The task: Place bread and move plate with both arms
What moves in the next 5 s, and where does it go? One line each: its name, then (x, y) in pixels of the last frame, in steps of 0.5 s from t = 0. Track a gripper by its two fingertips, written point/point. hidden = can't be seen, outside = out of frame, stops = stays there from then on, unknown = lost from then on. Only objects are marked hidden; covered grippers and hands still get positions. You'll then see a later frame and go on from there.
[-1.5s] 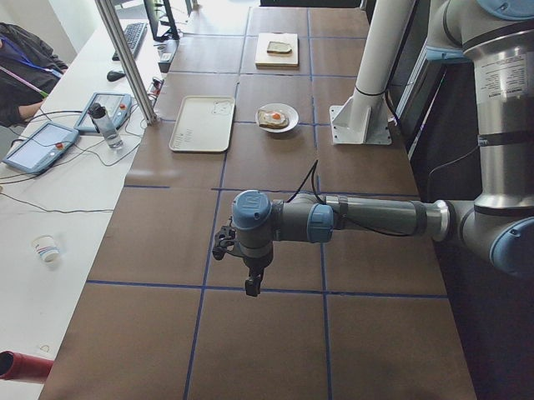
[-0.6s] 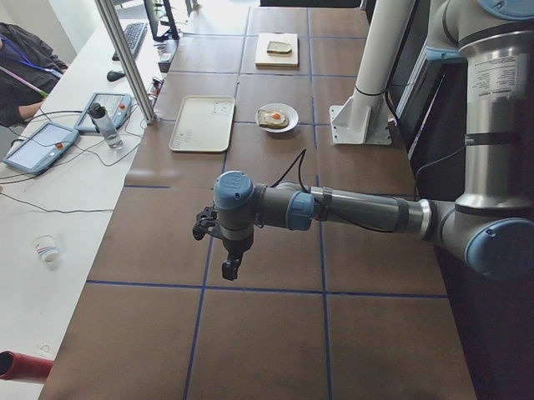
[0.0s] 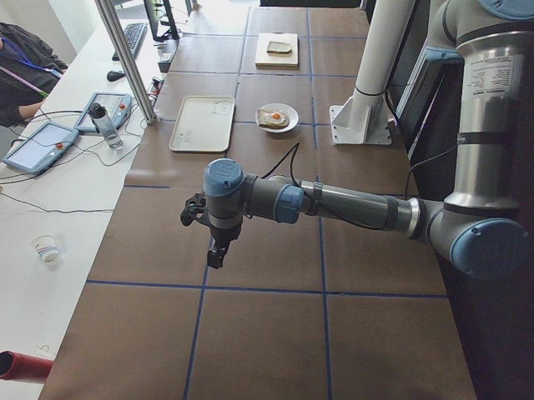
robot's right gripper: (268, 1)/outside (270, 14)/(270, 11) (275, 26)/(277, 25) (281, 37)/(283, 35) (284, 43)/(286, 40) (285, 46)/(287, 43) (285, 47)/(286, 44) (286, 47)/(286, 46) (287, 46)/(287, 46) (286, 41)/(286, 41) (277, 36)/(277, 36)

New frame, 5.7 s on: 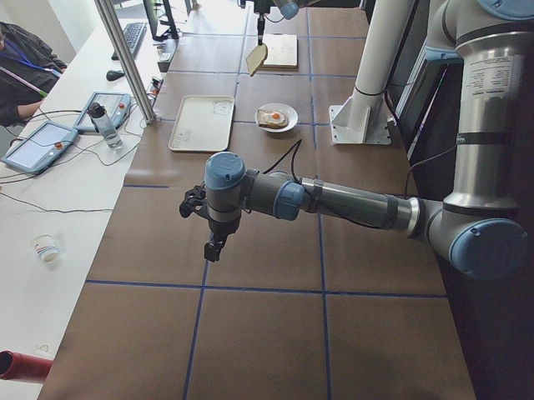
plain bread slice: (256, 59) (264, 91) (266, 103) (267, 109) (268, 110) (270, 110) stops
robot's left gripper: (217, 258)/(232, 234) (219, 255)/(233, 229) (219, 254)/(233, 229) (219, 254)/(233, 229) (218, 253)/(233, 228) (218, 251)/(233, 226) (217, 250)/(233, 225) (217, 250)/(233, 225) (218, 250)/(233, 226) (218, 251)/(233, 226) (215, 244)/(230, 220)
robot's right gripper: (260, 45)/(260, 46) (266, 77)/(266, 77) (270, 93)/(270, 93) (272, 97)/(272, 97) (276, 100)/(275, 100) (276, 100)/(276, 100) (276, 100)/(276, 100) (278, 102)/(278, 102) (280, 105)/(279, 105) (275, 99)/(273, 96) (257, 71)/(255, 63)

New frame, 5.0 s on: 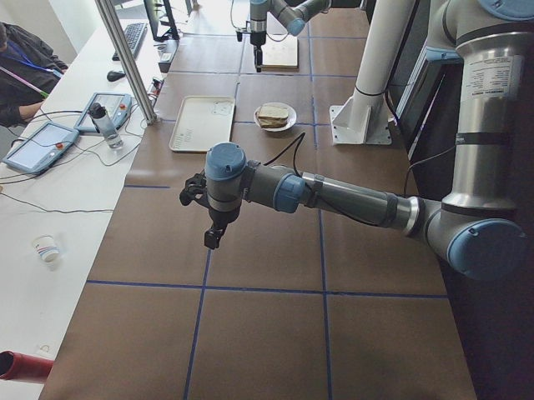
robot's left gripper: (215, 245)/(231, 220) (219, 209)/(229, 185) (239, 171)/(243, 149) (262, 145)/(262, 124) (269, 142)/(266, 122) (273, 140)/(269, 121) (278, 139)/(274, 121) (280, 132)/(277, 120) (281, 131)/(279, 121) (282, 131)/(280, 123) (283, 129)/(282, 125)
robot's right gripper: (258, 72)/(256, 65) (252, 33)/(246, 24) (270, 3)/outside outside stops

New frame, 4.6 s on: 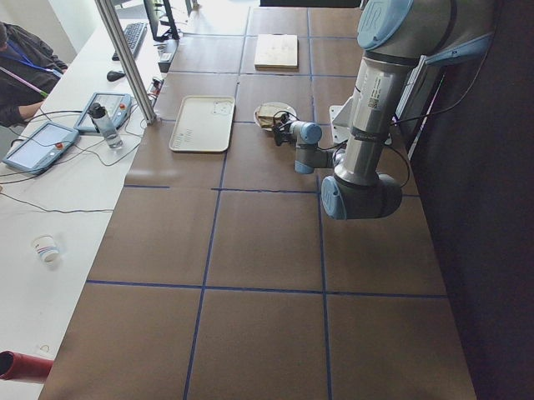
plain bread slice: (272, 111) (264, 106) (255, 102) (247, 98) (223, 103) (199, 108) stops
white round plate: (275, 116) (267, 111) (258, 106) (249, 101) (225, 109) (201, 117) stops
bread slice with fried egg: (271, 118) (262, 114) (253, 110) (244, 106) (220, 112) (196, 118) stops
robot's left gripper: (282, 131)/(280, 123) (283, 128)/(282, 125) (282, 119)/(282, 118) (261, 112)/(260, 112) (222, 118)/(221, 117) (212, 119)/(211, 117) (217, 125)/(211, 110) (225, 121)/(218, 103) (234, 130)/(233, 113) (228, 156)/(237, 143) (219, 214)/(236, 198)

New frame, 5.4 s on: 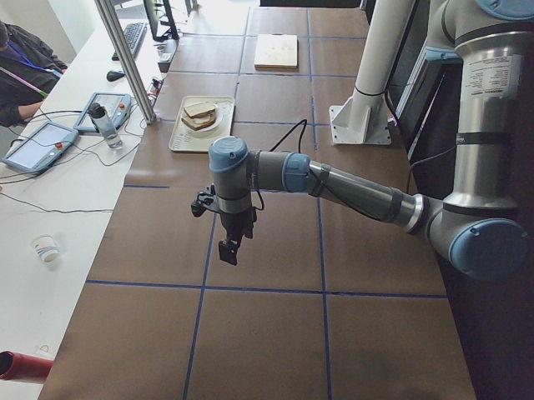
robot's left gripper: (234, 263)/(249, 239) (263, 291)/(273, 262) (268, 299)/(276, 269) stops

